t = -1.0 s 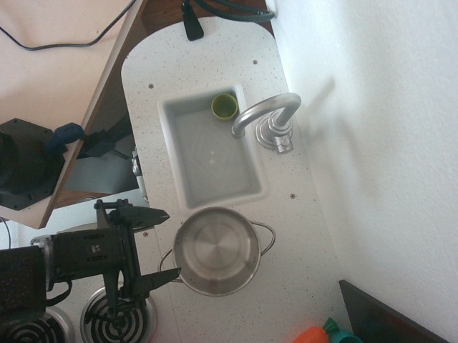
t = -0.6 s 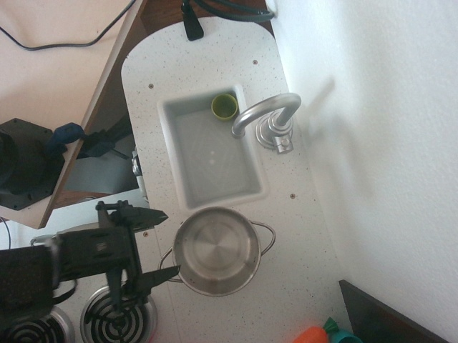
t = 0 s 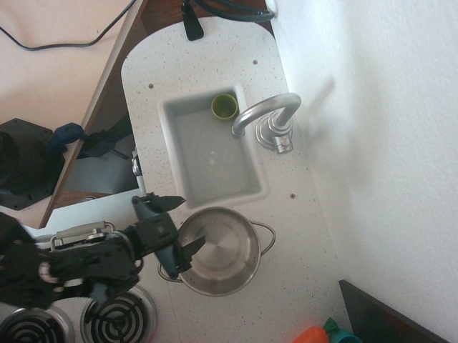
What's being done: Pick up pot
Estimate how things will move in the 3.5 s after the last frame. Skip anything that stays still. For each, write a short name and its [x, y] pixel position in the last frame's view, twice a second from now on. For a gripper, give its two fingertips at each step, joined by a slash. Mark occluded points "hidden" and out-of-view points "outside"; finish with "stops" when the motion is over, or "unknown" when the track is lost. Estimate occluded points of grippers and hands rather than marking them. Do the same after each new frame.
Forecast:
stainless steel pot: [217, 251] [214, 251] [210, 251] [198, 254] [191, 259] [200, 277] [194, 292] [173, 292]
black robot gripper: [185, 199]/[205, 238] [185, 195]/[202, 228] [183, 194]/[198, 221] [187, 204]/[193, 216] [186, 209]/[190, 219] [195, 225]/[194, 234] [183, 229]/[182, 239] [163, 224]/[162, 234]

